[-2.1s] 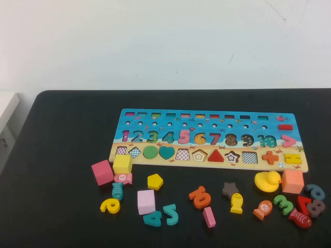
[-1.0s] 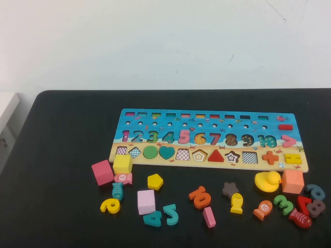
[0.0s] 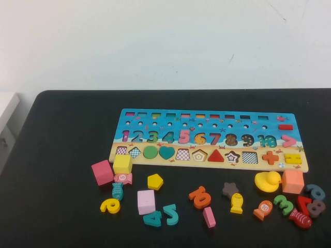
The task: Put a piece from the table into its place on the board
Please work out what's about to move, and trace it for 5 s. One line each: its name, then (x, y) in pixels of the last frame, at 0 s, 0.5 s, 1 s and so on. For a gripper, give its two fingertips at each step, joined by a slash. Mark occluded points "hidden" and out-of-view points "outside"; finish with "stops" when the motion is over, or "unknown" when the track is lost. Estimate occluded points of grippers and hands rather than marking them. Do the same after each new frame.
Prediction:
robot's left gripper: outside outside outside outside (14, 88)/(14, 88) (132, 113)/(132, 113) (136, 135)/(154, 137) (139, 141)/(156, 143) (138, 144)/(156, 146) (139, 145)/(155, 147) (139, 147)/(155, 149)

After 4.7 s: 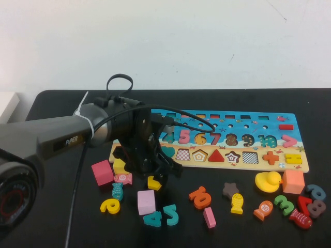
yellow pentagon piece: (155, 182) (155, 182) (158, 183) (185, 145) (199, 136) (204, 144) (204, 150) (203, 154) (203, 154) (200, 154) (199, 153)
robot's left gripper: (139, 144)/(155, 146) (139, 147)/(155, 149) (143, 148)/(156, 149) (164, 107)/(177, 107) (184, 95)/(196, 95) (183, 106)/(196, 107) (187, 115)/(200, 117) (188, 120)/(201, 121) (187, 120)/(200, 120) (184, 120)/(196, 121) (184, 120)/(197, 121)

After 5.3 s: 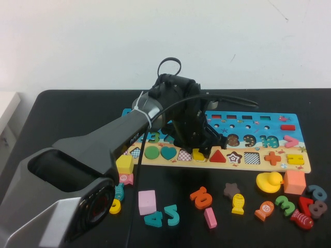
robot's left gripper: (185, 120)/(197, 121) (185, 119)/(198, 120) (188, 113)/(201, 114) (188, 119)/(200, 120) (186, 119)/(201, 121) (188, 105)/(206, 106) (183, 110)/(183, 110) (188, 121)/(188, 121) (186, 86)/(187, 86) outside outside

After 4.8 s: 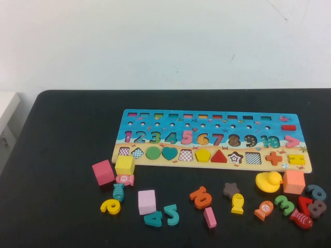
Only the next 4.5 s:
robot's left gripper: outside outside (21, 181)/(21, 181) (11, 188)/(11, 188) outside outside stops

